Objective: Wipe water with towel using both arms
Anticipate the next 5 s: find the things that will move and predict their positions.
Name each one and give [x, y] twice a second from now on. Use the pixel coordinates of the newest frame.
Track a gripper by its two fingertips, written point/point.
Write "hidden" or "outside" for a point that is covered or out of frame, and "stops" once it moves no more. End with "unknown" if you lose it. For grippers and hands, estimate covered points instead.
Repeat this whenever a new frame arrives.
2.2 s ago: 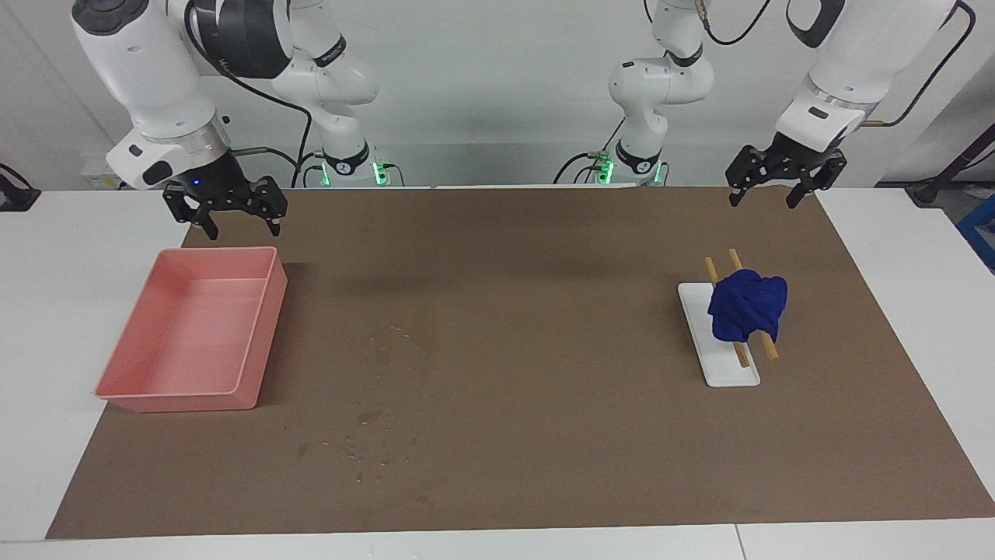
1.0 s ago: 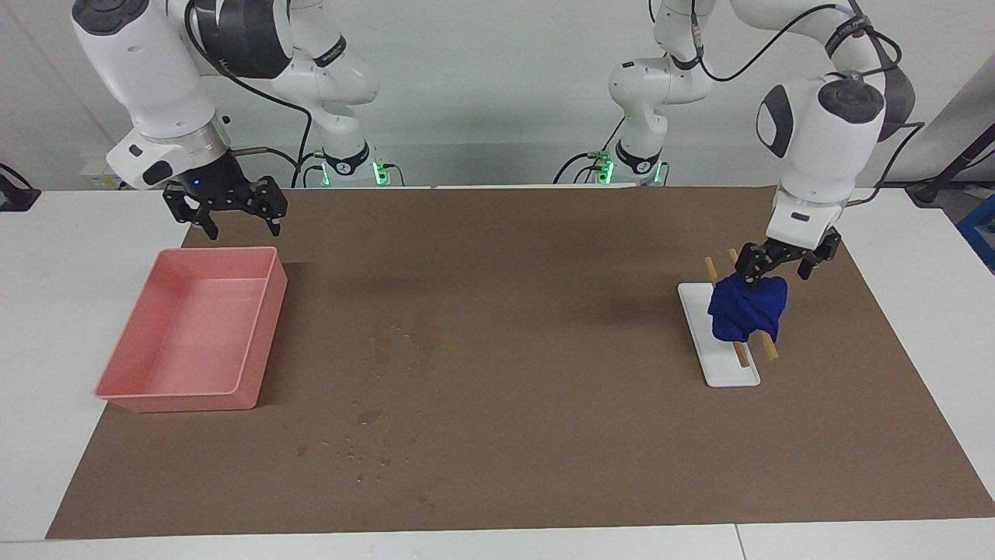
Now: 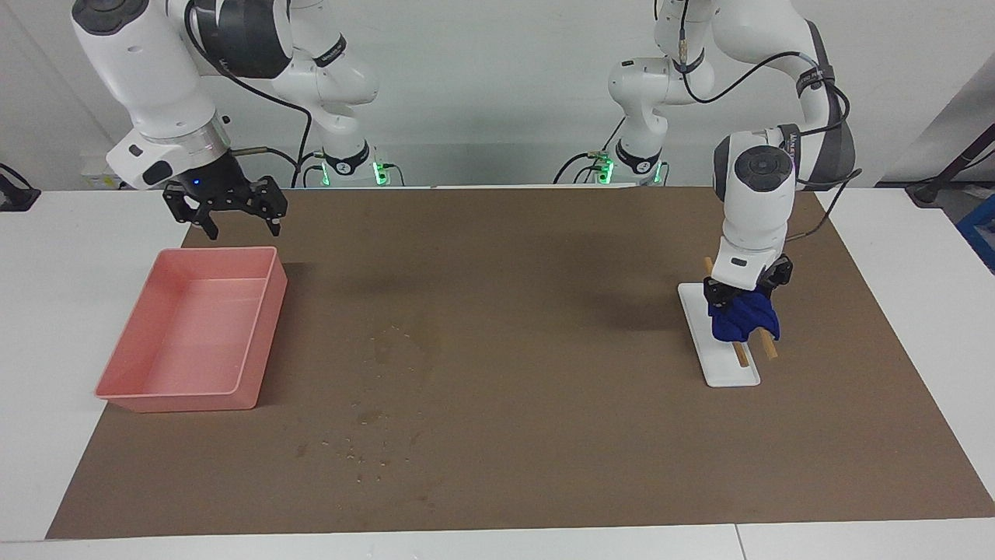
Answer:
blue towel: [745, 311] [740, 306] [723, 295] [664, 274] [581, 258] [527, 247] [491, 241] [467, 242] [459, 242] stops
robot's left gripper: [725, 310]/[766, 297] [743, 302]/[761, 296] [724, 287]/[732, 282] [671, 269]/[669, 260] [593, 261]/[589, 250] [538, 246]/[534, 235] [505, 241]/[501, 229] [468, 239]/[464, 230] [467, 240]/[463, 232] [459, 235]/[455, 227] [460, 236]/[456, 228]
robot's right gripper: [218, 235]/[275, 231] [218, 235]/[275, 231] [218, 235]/[275, 231] [218, 235]/[275, 231] [235, 234]/[289, 231] [312, 228]/[351, 232] [384, 221]/[398, 236] [435, 211]/[452, 230] [435, 210]/[451, 229] [441, 216]/[457, 233] [448, 225]/[457, 234]

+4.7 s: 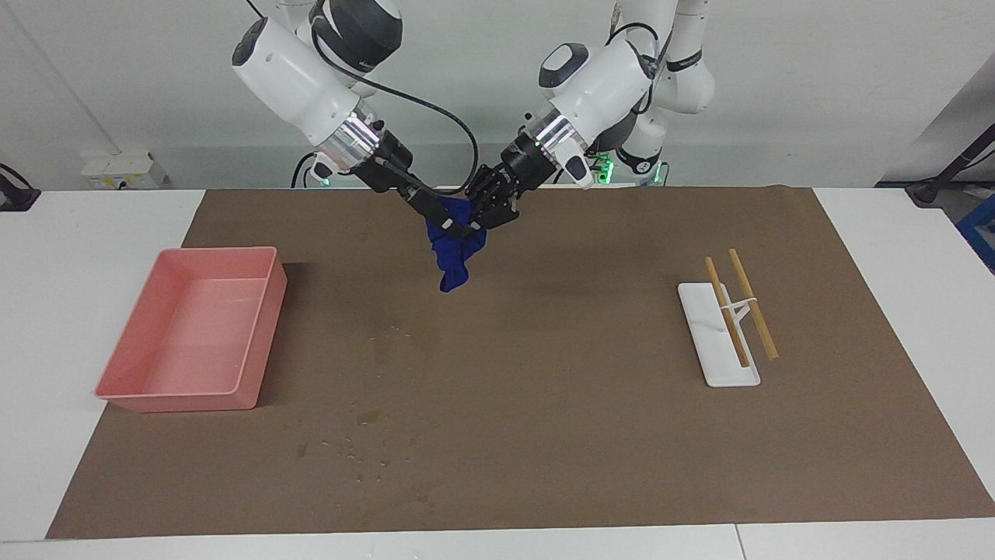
blue towel: [454, 240] [456, 241] [457, 243] [465, 240] [447, 246] [442, 286] [427, 321] [400, 336] [395, 347] [409, 357] [430, 358]
robot's left gripper: [458, 235]/[454, 226] [460, 237]/[456, 228] [473, 244]/[463, 226] [534, 259]/[528, 236] [627, 278]/[644, 260] [692, 257]/[740, 249] [734, 218]/[788, 217] [737, 205]/[791, 207] [742, 212]/[796, 215] [734, 214]/[788, 218] [744, 214]/[796, 217]
robot's right gripper: [444, 218]/[459, 234] [448, 225]/[457, 234] [452, 225]/[458, 231] [453, 226]/[462, 229] [428, 240]/[441, 240] [436, 294]/[448, 292] [405, 323]/[418, 320] [371, 344]/[385, 341] [357, 354]/[372, 349] [387, 370]/[401, 366] [422, 360]/[436, 357]

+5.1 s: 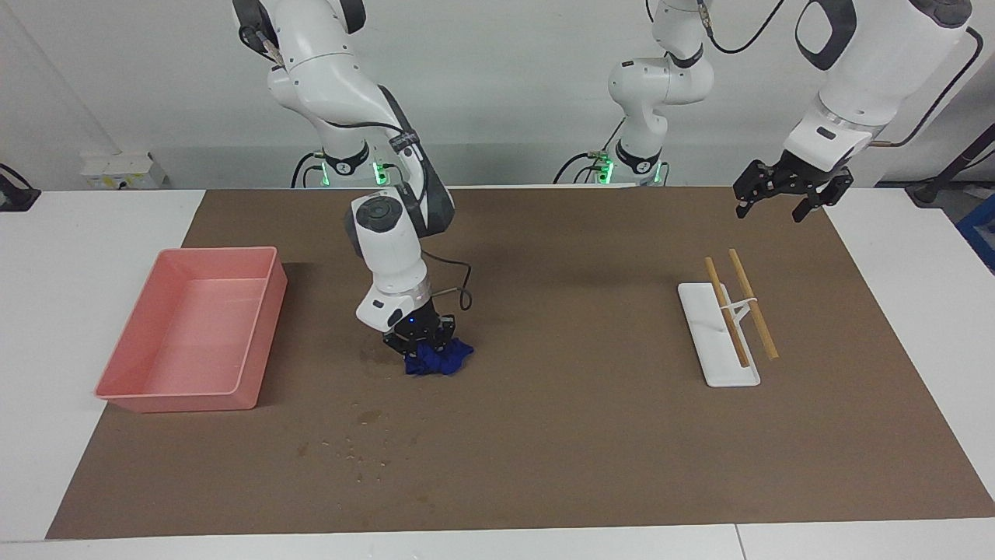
blue towel: [437, 356] [442, 334] [446, 311] [388, 332] [367, 354] [403, 371] [417, 350] [391, 348] [395, 352] [444, 348] [464, 339]
robot's right gripper: [424, 357]/[438, 355] [437, 337]/[451, 336] [429, 311]/[442, 309] [375, 333]/[389, 331] [345, 367]/[360, 364] [399, 384]/[414, 382] [405, 351]/[419, 349] [367, 353]/[382, 350] [360, 378]/[375, 373] [434, 361]/[448, 360] [459, 344]/[472, 344]

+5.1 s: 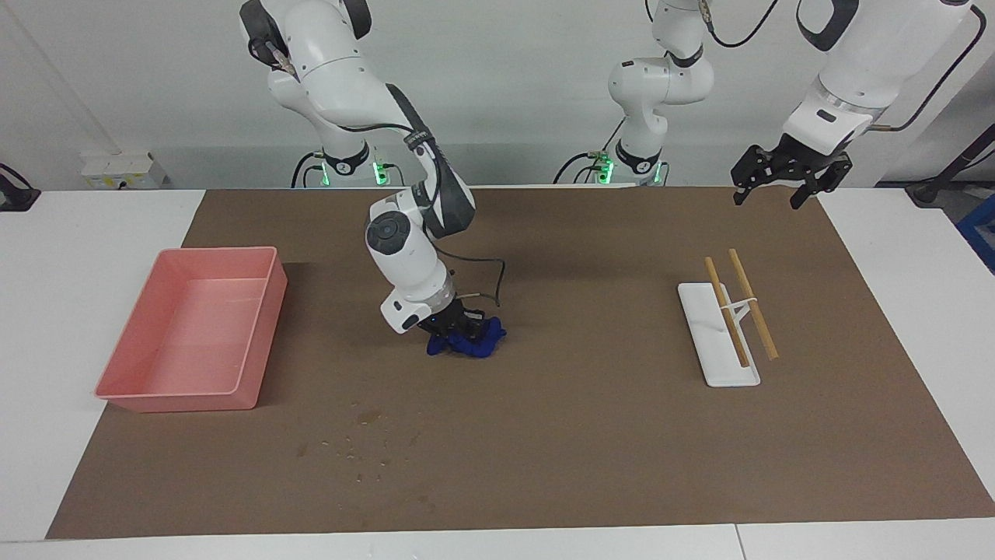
blue towel: [466, 336] [387, 314] [287, 289] [217, 298] [212, 330] [219, 341] stops
robot's right gripper: [458, 341]/[471, 341] [394, 323]/[408, 322] [251, 271]/[268, 267] [181, 296]/[199, 291] [147, 300]/[203, 279] [222, 240]/[281, 228] [235, 224]/[293, 215] [248, 222]/[305, 213] [253, 226]/[310, 216] [257, 228]/[316, 220] [235, 232]/[293, 225]

